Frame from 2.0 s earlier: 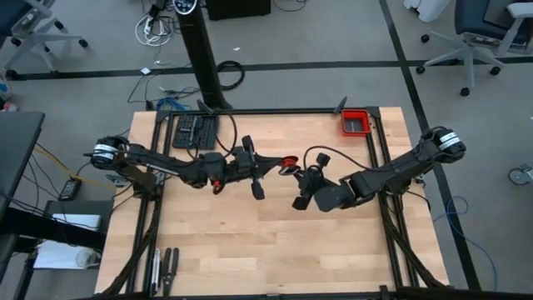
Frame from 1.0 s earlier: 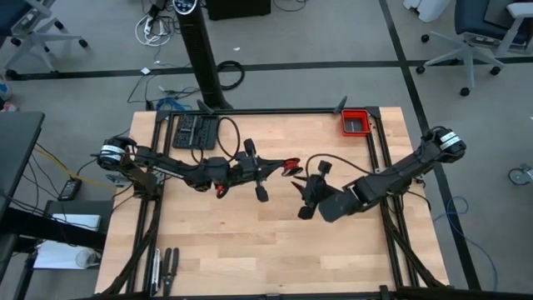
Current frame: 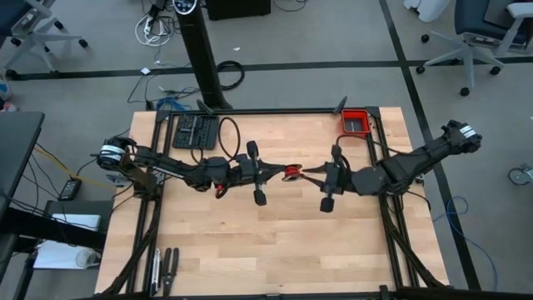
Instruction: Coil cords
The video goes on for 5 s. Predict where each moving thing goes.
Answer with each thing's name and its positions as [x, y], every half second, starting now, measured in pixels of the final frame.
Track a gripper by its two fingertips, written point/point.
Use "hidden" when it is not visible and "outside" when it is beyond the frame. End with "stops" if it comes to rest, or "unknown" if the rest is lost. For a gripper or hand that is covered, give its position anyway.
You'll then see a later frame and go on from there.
red wire spool: [292, 172] [291, 172] [290, 167] [291, 165] [291, 163] [296, 170] [307, 169] [306, 172] [303, 174] [298, 175] [298, 174]
robot's left gripper: [285, 167]/[285, 167] [285, 166]/[285, 166] [283, 161]/[284, 163] [282, 160]/[284, 168] [290, 169]/[290, 176] [291, 170]/[292, 177] [291, 173]/[292, 180] [291, 171]/[292, 178] [291, 167]/[292, 174] stops
robot's right gripper: [303, 177]/[304, 172] [296, 176]/[297, 173] [294, 172]/[294, 172] [308, 172]/[308, 172] [300, 170]/[300, 170] [302, 176]/[302, 176] [315, 177]/[315, 177] [313, 179]/[313, 179] [312, 179]/[312, 179] [306, 179]/[306, 179] [309, 180]/[309, 175]

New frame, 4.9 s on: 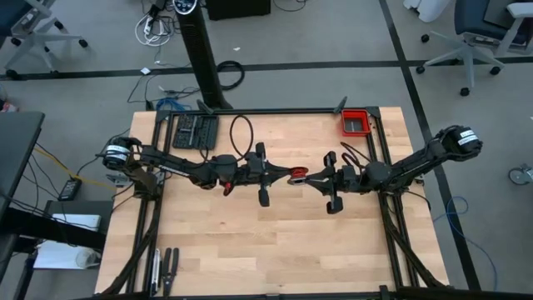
red wire spool: [298, 176] [298, 171] [296, 164] [295, 161] [295, 161] [295, 159] [294, 159] [294, 160] [294, 161] [295, 160] [294, 167]
robot's left gripper: [291, 172]/[291, 172] [290, 167]/[291, 167] [287, 157]/[287, 157] [287, 158]/[287, 158] [287, 158]/[287, 158] [286, 157]/[286, 157] [286, 158]/[286, 158] [286, 160]/[286, 160] [286, 162]/[286, 162] stops
robot's right gripper: [305, 180]/[305, 177] [315, 181]/[316, 177] [302, 172]/[304, 168] [297, 172]/[300, 168] [295, 170]/[295, 170] [284, 171]/[284, 170] [284, 169]/[284, 169] [284, 168]/[284, 168] [287, 167]/[287, 167] [290, 164]/[290, 164] [290, 164]/[293, 160]

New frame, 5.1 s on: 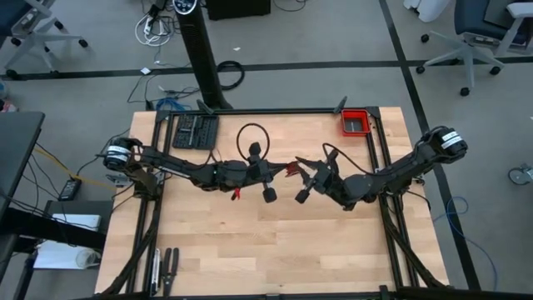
red wire spool: [293, 168] [295, 171] [299, 178] [298, 175] [298, 174] [297, 175] [297, 177] [297, 178] [296, 178] [302, 173] [300, 172]
robot's left gripper: [287, 166]/[287, 166] [288, 167]/[288, 167] [292, 173]/[292, 173] [290, 171]/[290, 171] [290, 170]/[290, 170] [290, 171]/[290, 171] [290, 172]/[290, 172] [291, 174]/[291, 174] [290, 173]/[290, 173] [290, 168]/[290, 174] [290, 171]/[291, 180]
robot's right gripper: [292, 163]/[295, 159] [304, 175]/[306, 171] [310, 177]/[311, 172] [314, 184]/[315, 180] [310, 190]/[310, 187] [306, 183]/[306, 181] [305, 186]/[305, 185] [307, 184]/[307, 180] [300, 180]/[300, 179] [306, 179]/[306, 179] [307, 176]/[307, 176]

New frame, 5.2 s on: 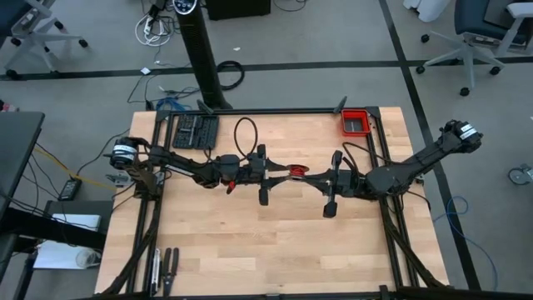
red wire spool: [297, 172] [291, 172] [300, 173] [310, 174] [308, 177] [306, 185] [305, 184] [300, 185] [298, 184] [299, 178] [300, 177]
robot's left gripper: [290, 169]/[291, 177] [290, 173]/[290, 175] [289, 174]/[289, 174] [289, 175]/[289, 175] [290, 179]/[290, 181] [292, 178]/[292, 180] [293, 176]/[293, 182] [293, 176]/[293, 182] [292, 180]/[292, 180] [294, 174]/[294, 174] [294, 172]/[294, 172]
robot's right gripper: [304, 177]/[304, 177] [298, 178]/[298, 178] [306, 179]/[306, 179] [315, 178]/[315, 178] [314, 181]/[314, 181] [313, 190]/[313, 190] [313, 188]/[313, 187] [306, 189]/[306, 189] [306, 191]/[306, 188] [312, 189]/[312, 186] [300, 191]/[300, 188]

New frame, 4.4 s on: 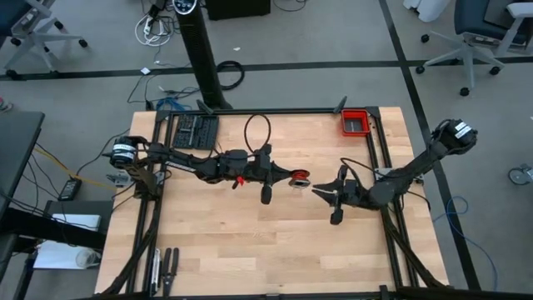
robot's right gripper: [313, 190]/[313, 187] [302, 191]/[302, 188] [298, 190]/[298, 188] [298, 187]/[298, 186] [289, 182]/[289, 182] [286, 184]/[286, 184] [286, 186]/[286, 182] [293, 194]/[294, 190] [309, 195]/[310, 191] [316, 190]/[316, 185] [313, 185]/[313, 180]

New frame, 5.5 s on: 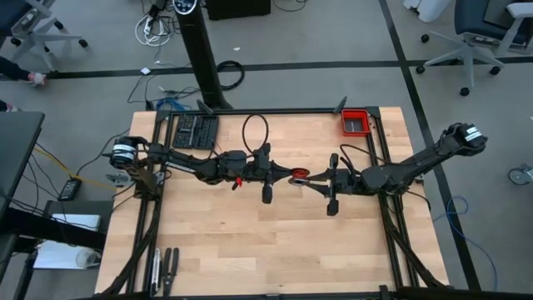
red wire spool: [300, 177] [299, 173] [298, 170] [299, 170] [304, 175] [308, 180] [307, 184] [306, 193] [306, 201] [306, 205] [306, 209]
robot's left gripper: [294, 174]/[294, 174] [294, 172]/[294, 173] [293, 173]/[294, 181] [293, 171]/[294, 179] [292, 175]/[292, 175] [291, 176]/[291, 176] [290, 174]/[290, 174] [289, 177]/[289, 177] [287, 180]/[287, 180] [285, 184]/[285, 184] [284, 184]/[284, 184]
robot's right gripper: [305, 183]/[305, 179] [304, 178]/[304, 178] [308, 175]/[308, 175] [303, 175]/[303, 175] [305, 178]/[305, 178] [315, 183]/[315, 183] [312, 187]/[312, 187] [311, 196]/[311, 196] [312, 209]/[312, 209] [313, 216]/[313, 216] [314, 217]/[314, 213]

